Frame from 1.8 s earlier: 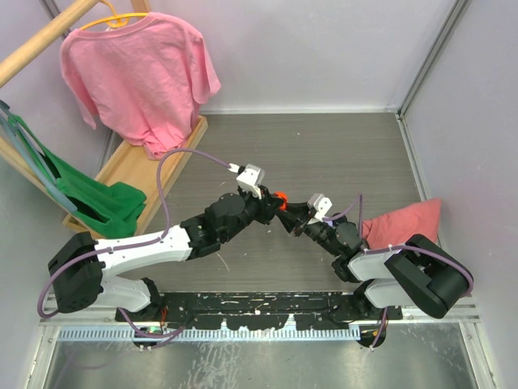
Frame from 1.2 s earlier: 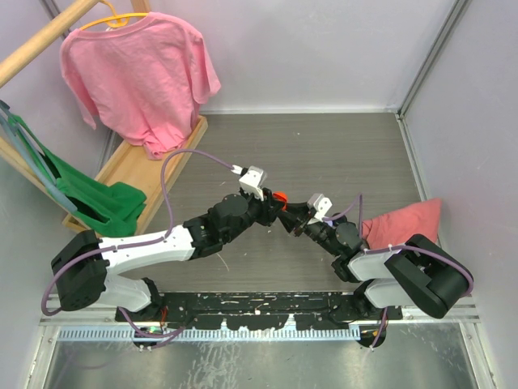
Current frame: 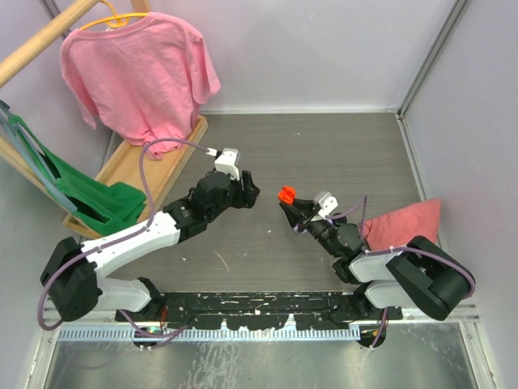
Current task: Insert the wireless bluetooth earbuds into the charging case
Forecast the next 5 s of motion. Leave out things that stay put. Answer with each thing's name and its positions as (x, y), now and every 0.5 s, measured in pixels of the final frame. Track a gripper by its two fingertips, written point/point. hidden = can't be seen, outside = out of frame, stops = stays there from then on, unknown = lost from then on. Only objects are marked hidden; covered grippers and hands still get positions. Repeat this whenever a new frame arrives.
orange earbud: hidden (255, 196) (255, 196) hidden hidden hidden hidden (242, 217) (242, 217) hidden hidden
robot's left gripper: (243, 187)/(259, 190) (251, 183)/(264, 185) (254, 188)/(267, 190) (258, 196)/(268, 199) (261, 203)/(265, 204) (247, 214)/(250, 216) (235, 215)/(244, 219) (226, 211)/(236, 215) (229, 208)/(242, 211) (236, 215)/(245, 217) (232, 216)/(241, 218)

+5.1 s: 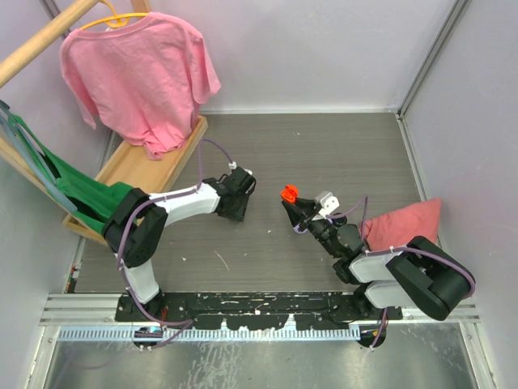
orange charging case: (289, 194) (289, 194) (289, 194) (287, 194) (282, 198) (279, 199) stops
orange earbud: hidden hidden (238, 217) (238, 216) (238, 209) (247, 197) (262, 196) (275, 196) (278, 197) stops
robot's left gripper: (231, 216)/(240, 218) (237, 209)/(244, 211) (237, 213)/(243, 214) (238, 213)/(241, 214) (236, 201)/(239, 202) (245, 190)/(248, 191) (260, 189)/(262, 190) (272, 192)/(275, 194) (276, 193)/(279, 194) (274, 196)/(276, 198) (272, 198)/(275, 200)
robot's right gripper: (283, 200)/(289, 196) (283, 200)/(289, 196) (283, 200)/(289, 196) (283, 201)/(289, 196) (276, 206)/(282, 201) stops

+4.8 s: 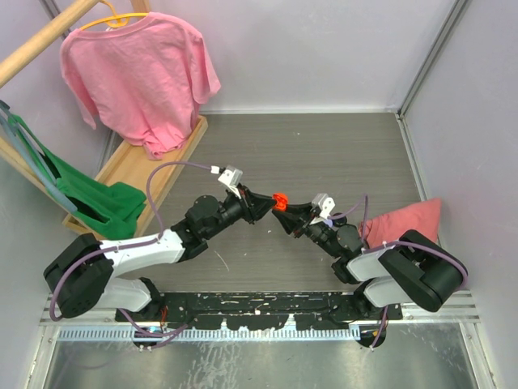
orange charging case: (279, 202) (275, 202) (272, 202) (268, 202) (264, 204) (261, 210) (258, 216) (260, 213) (261, 216) (266, 217) (281, 230)
robot's left gripper: (272, 198)/(275, 199) (266, 196)/(273, 200) (257, 191)/(269, 199) (259, 201)/(271, 210) (262, 205)/(270, 209) (262, 201)/(266, 206) (260, 203)/(263, 209) (258, 210)/(263, 213) (261, 206)/(264, 209) (241, 203)/(251, 209) (186, 202)/(211, 210)
robot's right gripper: (274, 208)/(278, 203) (275, 208)/(279, 203) (273, 210)/(278, 204) (264, 213)/(267, 207) (258, 213)/(261, 206) (255, 222)/(256, 215) (255, 224)/(256, 217) (256, 221)/(257, 215) (256, 224)/(258, 218) (263, 225)/(266, 220) (281, 237)/(286, 235)

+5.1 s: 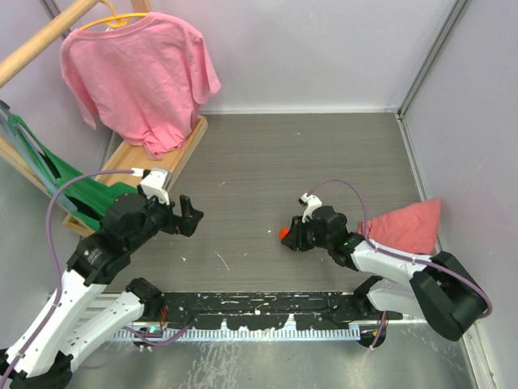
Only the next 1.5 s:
orange charging case: (286, 234) (294, 222) stops
robot's left gripper: (176, 203)/(203, 212) (169, 207)/(197, 215) (163, 210)/(192, 218) (137, 214)/(167, 219)
robot's right gripper: (283, 241)/(288, 240) (290, 228)/(299, 228) (297, 217)/(321, 218) (340, 191)/(371, 193)

